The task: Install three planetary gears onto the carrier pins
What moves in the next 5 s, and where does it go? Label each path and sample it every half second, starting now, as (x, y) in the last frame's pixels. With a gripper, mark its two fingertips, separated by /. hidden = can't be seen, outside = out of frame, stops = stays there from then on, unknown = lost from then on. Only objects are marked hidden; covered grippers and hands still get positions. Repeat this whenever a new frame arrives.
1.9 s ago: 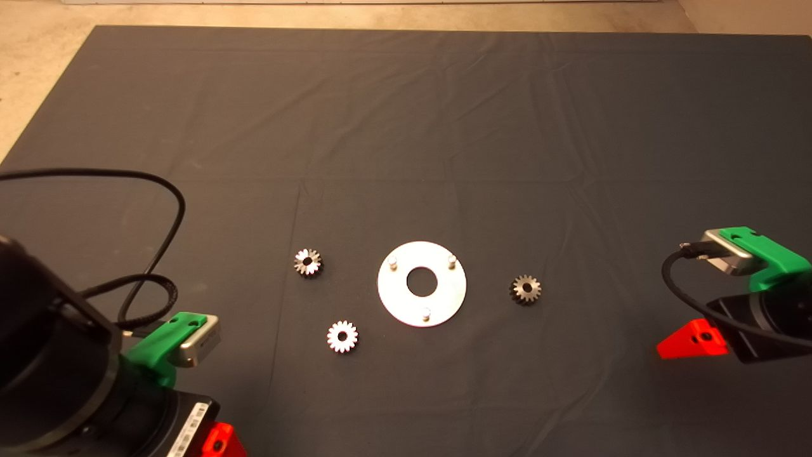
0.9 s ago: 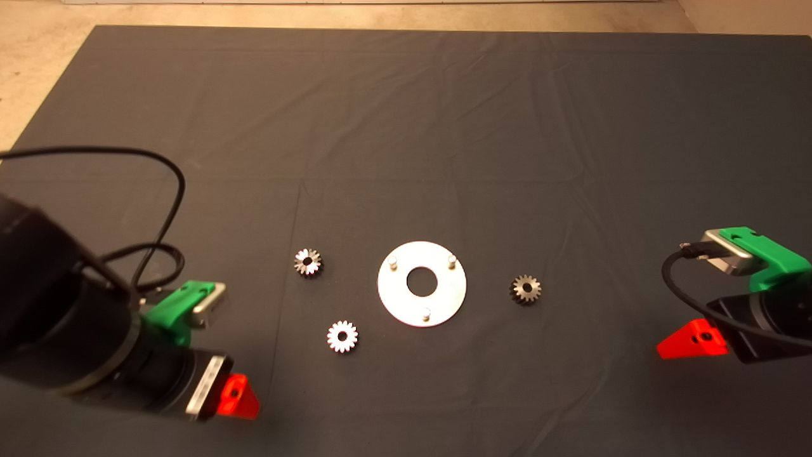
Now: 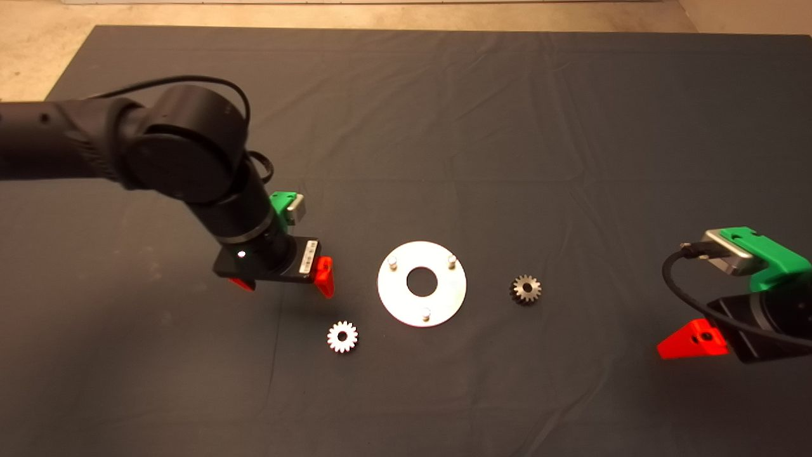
robot's left gripper: (257, 292)/(324, 293) (268, 283)/(329, 283) (278, 286)/(337, 286) (275, 278)/(332, 279) (279, 271)/(334, 271) (287, 268)/(340, 269) (285, 267)/(335, 267) (286, 264)/(330, 265) (288, 264)/(329, 265) stops

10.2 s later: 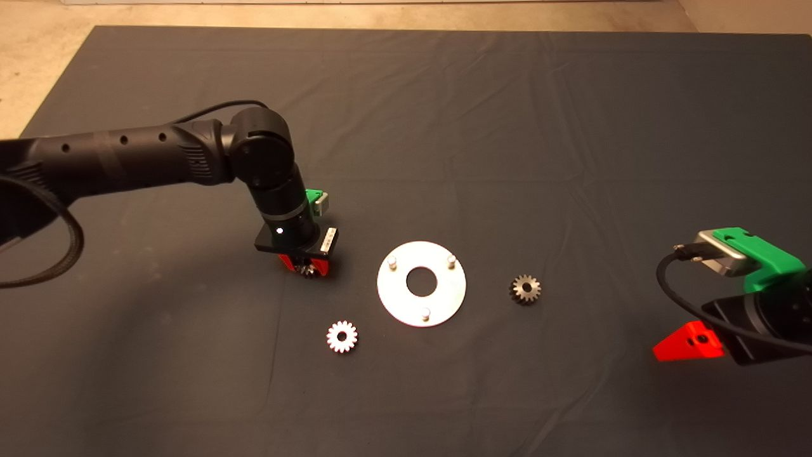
small metal gear: (308, 263) (331, 256) (353, 248) (370, 245) (378, 247) (387, 250) (388, 252) (388, 256) stops
robot's left gripper: (301, 269)/(320, 271) (297, 248)/(315, 250) (343, 239)/(362, 243) (360, 248)/(379, 250) (367, 249)/(386, 250) (381, 252)/(400, 253) (381, 255)/(401, 256) (381, 261)/(400, 261) (381, 262)/(400, 263) (382, 260)/(401, 260) (383, 267)/(401, 267)

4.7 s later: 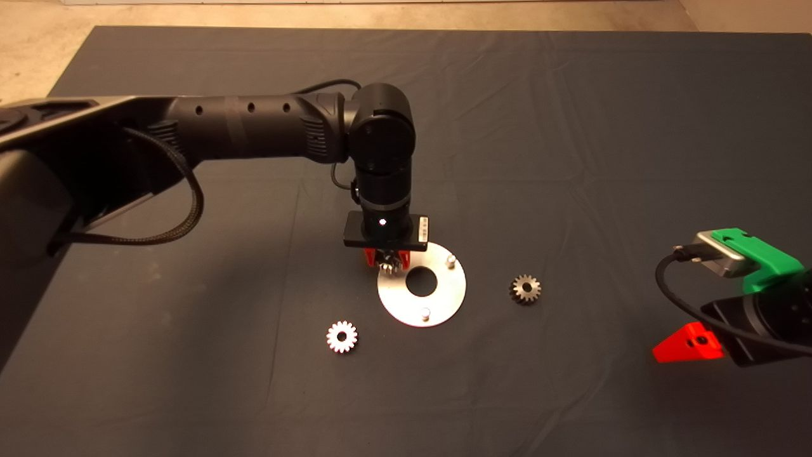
robot's left gripper: (382, 265)/(401, 265) (383, 266)/(401, 267) (383, 266)/(402, 267) (383, 266)/(402, 267) (383, 265)/(402, 267) (385, 264)/(404, 265) (385, 264)/(404, 265) (383, 263)/(405, 265) (378, 261)/(406, 262) (320, 269)/(359, 269) (297, 302)/(348, 299)

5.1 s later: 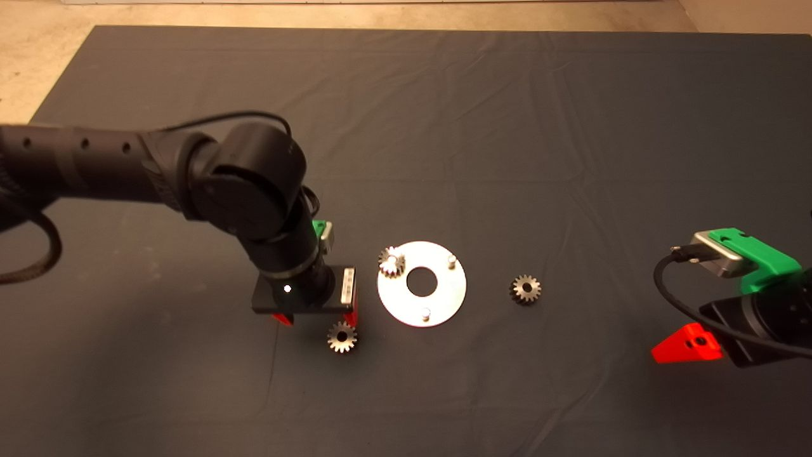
robot's left gripper: (296, 319)/(347, 316) (300, 341)/(351, 337) (312, 348)/(369, 346) (319, 349)/(374, 347) (318, 335)/(371, 332) (319, 337)/(369, 334) (322, 343)/(366, 341) (328, 347)/(365, 345) (329, 346)/(366, 345) (333, 342)/(367, 341) (337, 342)/(364, 341)

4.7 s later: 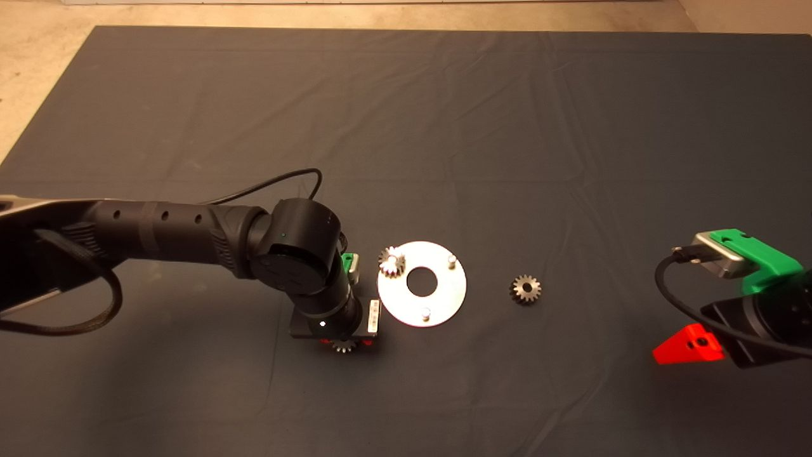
small metal gear: (344, 338) (345, 337) (347, 337) (352, 336) (377, 338) (403, 339) (419, 325) (430, 313) (429, 305) stops
robot's left gripper: (335, 342)/(365, 341) (338, 341)/(362, 340) (339, 341)/(361, 340) (340, 342)/(361, 342) (369, 343)/(391, 346) (397, 344)/(420, 351) (422, 337)/(445, 344) (424, 319)/(447, 323) (421, 308)/(444, 310) stops

